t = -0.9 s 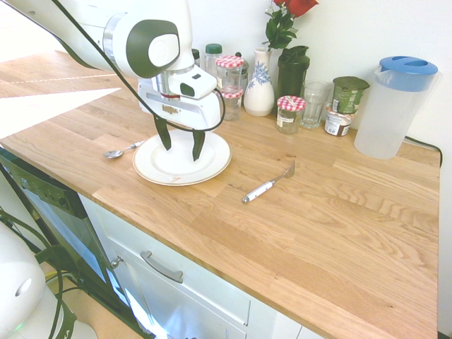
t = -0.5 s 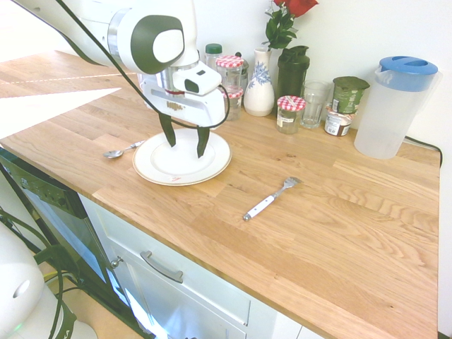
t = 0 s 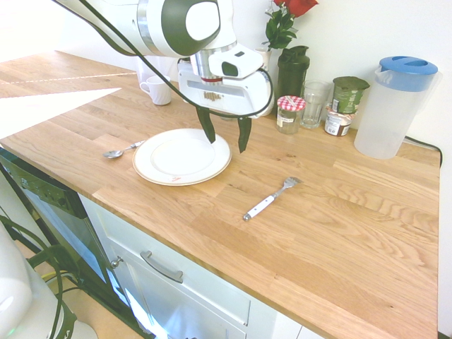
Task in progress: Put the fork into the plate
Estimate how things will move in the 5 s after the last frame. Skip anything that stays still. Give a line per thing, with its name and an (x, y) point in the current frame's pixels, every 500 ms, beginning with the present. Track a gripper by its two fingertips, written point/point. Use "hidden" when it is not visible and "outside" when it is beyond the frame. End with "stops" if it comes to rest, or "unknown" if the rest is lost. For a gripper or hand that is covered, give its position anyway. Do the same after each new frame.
fork with white handle: (272, 198) (272, 198) (272, 198) (272, 198) (272, 198) (277, 197) (281, 195) (290, 171) (259, 124) (231, 127) (202, 130)
gripper: (242, 147)/(214, 138) (257, 175)/(228, 162) (257, 214)/(231, 193) (268, 226)/(246, 201) (266, 226)/(250, 204) (268, 221)/(258, 208) (264, 203)/(262, 200) (278, 172)/(275, 170) (246, 131)/(243, 129) (193, 109)/(191, 108) (174, 118)/(171, 117)

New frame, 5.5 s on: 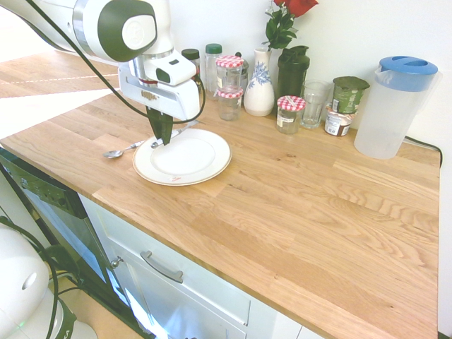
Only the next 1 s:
fork with white handle: (175, 133) (176, 144) (177, 155)
gripper: (166, 140)/(163, 139) (169, 153)/(167, 152) (166, 162)/(164, 161)

